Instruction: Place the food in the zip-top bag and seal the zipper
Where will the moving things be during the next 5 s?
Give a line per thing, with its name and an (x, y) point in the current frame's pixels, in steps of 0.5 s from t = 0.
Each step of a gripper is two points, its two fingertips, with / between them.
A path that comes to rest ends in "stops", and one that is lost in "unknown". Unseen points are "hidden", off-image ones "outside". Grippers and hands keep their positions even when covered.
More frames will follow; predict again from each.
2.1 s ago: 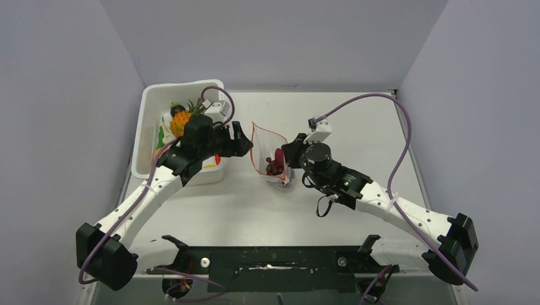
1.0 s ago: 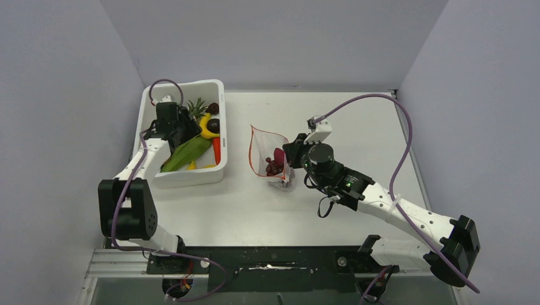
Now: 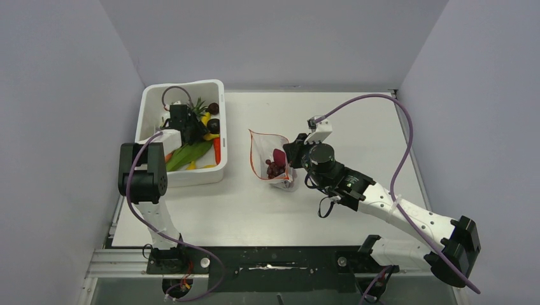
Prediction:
yellow banana: (206, 128) (204, 128) (202, 127) (197, 127) (200, 137) (202, 139) (199, 136) (195, 122) (218, 113) (239, 120) (258, 129)
robot's left gripper: (201, 137)/(208, 131) (201, 136)/(207, 131) (193, 131)/(199, 127) (186, 128)/(193, 125) (194, 147)/(200, 144) (195, 149)/(205, 144) (194, 147)/(202, 143) (187, 133)/(195, 129) (204, 123)/(212, 120) (236, 120)/(243, 119) (257, 136)/(263, 136)

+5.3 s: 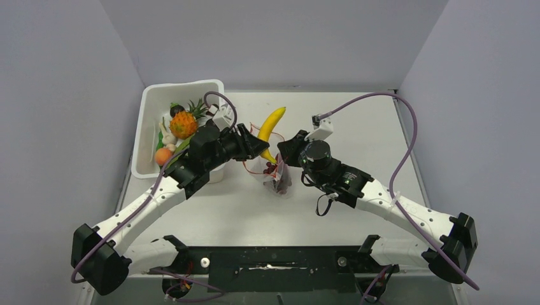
clear zip-top bag with red zipper: (270, 160) (273, 161) (274, 161) (274, 160) (274, 159) (275, 159) (273, 159) (273, 160) (284, 163) (293, 166) (293, 168)
yellow banana: (268, 134) (268, 137) (267, 141) (265, 146) (265, 151) (265, 151) (265, 155) (268, 159) (284, 166) (298, 172) (298, 173)
bunch of red grapes: (277, 175) (283, 182) (284, 184) (283, 181) (283, 178) (285, 180) (278, 179) (275, 179) (293, 186) (308, 192) (309, 194)
purple sweet potato: (282, 170) (288, 176) (289, 177) (288, 176) (289, 175) (290, 177) (281, 170) (276, 167) (295, 176) (312, 185) (313, 186)
robot's left gripper: (261, 144)/(268, 143) (262, 147)/(270, 147) (258, 149)/(266, 149) (254, 150)/(269, 151) (246, 150)/(261, 151) (243, 155)/(253, 155) (253, 156)/(254, 156) (259, 152)/(260, 152) (262, 148)/(266, 148) (246, 146)/(264, 147) (198, 129)/(221, 124)
robot's right gripper: (279, 144)/(281, 145) (281, 145)/(283, 145) (282, 146)/(283, 147) (280, 146)/(282, 146) (282, 145)/(284, 146) (283, 145)/(285, 146) (283, 148)/(285, 148) (286, 150)/(288, 150) (294, 148)/(296, 148) (298, 152)/(300, 152) (299, 154)/(301, 154)

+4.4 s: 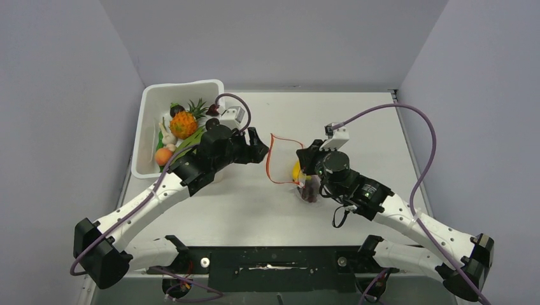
clear zip-top bag with red zipper: (293, 166) (294, 167) (291, 170) (287, 171) (285, 168) stops
yellow banana: (298, 172) (298, 173) (295, 174) (291, 172) (290, 171) (288, 170) (287, 170) (287, 169) (280, 168) stops
bunch of red grapes: (308, 192) (309, 194) (310, 195) (306, 194) (302, 193) (301, 192) (299, 192) (298, 191) (292, 189) stops
purple sweet potato: (311, 185) (313, 186) (312, 186) (308, 185) (306, 184) (304, 182) (303, 181) (302, 181) (290, 170) stops
robot's left gripper: (251, 147)/(268, 148) (206, 131)/(229, 127) (169, 133)/(190, 126) (156, 139)/(167, 134) (153, 127)/(160, 124) (153, 123)/(159, 120) (156, 128)/(163, 124) (157, 123)/(162, 121) (158, 122)/(160, 121) (156, 116)/(158, 116) (153, 114)/(155, 113)

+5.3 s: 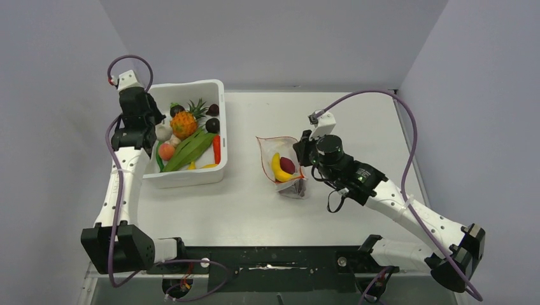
yellow banana: (279, 169) (279, 167) (279, 166) (278, 165) (278, 165) (277, 165) (276, 161) (276, 159) (278, 159) stops
white garlic bulb: (163, 131) (181, 134) (198, 137) (220, 141) (248, 141) (266, 148) (266, 158) (266, 165) (267, 166) stops
bunch of red grapes: (292, 189) (291, 187) (291, 185) (290, 184) (290, 184) (290, 183) (289, 181) (289, 179) (291, 179) (295, 178) (296, 178)
purple sweet potato: (288, 166) (287, 165) (286, 163) (285, 163) (285, 163) (284, 162) (282, 159) (283, 157) (285, 157) stops
robot's left gripper: (152, 111)/(153, 110) (171, 117)/(172, 116) (189, 117)/(190, 117) (212, 118)/(214, 118) (240, 118)/(241, 117) (260, 126)/(261, 126) (264, 135)/(268, 134) (250, 132)/(265, 131) (218, 124)/(237, 122) (186, 124)/(200, 119) (189, 117)/(200, 113)
robot's right gripper: (294, 145)/(296, 145) (291, 143)/(293, 142) (289, 141)/(291, 140) (284, 139)/(286, 138) (283, 139)/(285, 139) (282, 139)/(284, 138) (282, 138)/(284, 138) (284, 138)/(286, 138) (287, 140)/(289, 140) (291, 138)/(293, 137) (292, 138)/(294, 137)

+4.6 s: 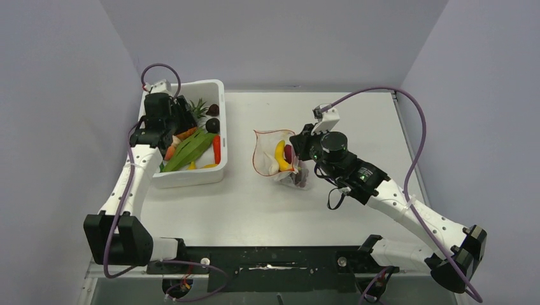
round black fruit: (213, 126) (213, 126) (213, 126) (213, 126) (213, 126) (209, 125) (209, 124) (222, 126) (254, 137) (267, 148) (272, 153)
robot's left gripper: (182, 123)/(196, 118) (192, 118)/(204, 114) (202, 119)/(215, 115) (206, 125)/(219, 121) (207, 126)/(219, 123) (202, 123)/(214, 119) (199, 125)/(211, 121) (210, 123)/(223, 120) (246, 133)/(257, 133) (260, 146)/(270, 146) (264, 150)/(275, 150)
robot's right gripper: (291, 138)/(293, 137) (292, 138)/(294, 138) (290, 138)/(292, 138) (289, 137)/(291, 137) (289, 137)/(291, 137) (289, 139)/(291, 138) (286, 141)/(288, 141) (282, 142)/(284, 142) (279, 141)/(281, 141) stops

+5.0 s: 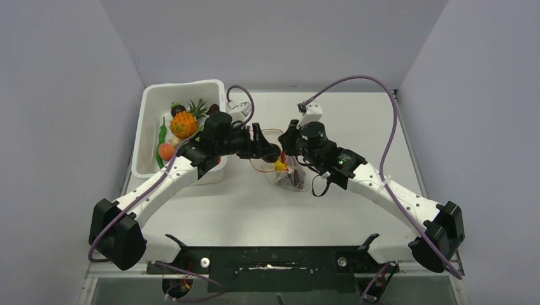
clear zip-top bag with red zipper: (276, 159) (276, 159) (277, 159) (277, 157) (278, 153) (280, 155) (284, 158) (287, 163) stops
white garlic bulb: (267, 165) (268, 166) (268, 166) hidden hidden hidden (277, 166) (278, 171) stops
round black fruit: (272, 153) (272, 160) (273, 167) (273, 171) (273, 173) (277, 173) (283, 172) (289, 176) stops
bunch of red grapes: (292, 179) (292, 179) (293, 179) (287, 178) (280, 177) (285, 177) (295, 178) (301, 179) stops
purple sweet potato: (286, 159) (286, 158) (285, 158) (280, 155) (273, 152) (279, 152) (289, 154) (292, 156) stops
robot's left gripper: (264, 150)/(275, 150) (262, 149)/(277, 149) (246, 144)/(264, 146) (254, 155)/(256, 155) (264, 143)/(265, 143) (260, 141)/(269, 141) (240, 140)/(256, 141) (194, 126)/(213, 122) (163, 133)/(176, 127) (156, 149)/(171, 141) (158, 155)/(174, 147)
robot's right gripper: (280, 138)/(282, 138) (283, 139)/(284, 139) (285, 139)/(287, 139) (285, 139)/(287, 139) (295, 138)/(297, 137) (297, 139)/(299, 139) (297, 141)/(299, 140) (301, 143)/(303, 143) (295, 149)/(297, 148) (295, 143)/(297, 143) (295, 142)/(297, 142)

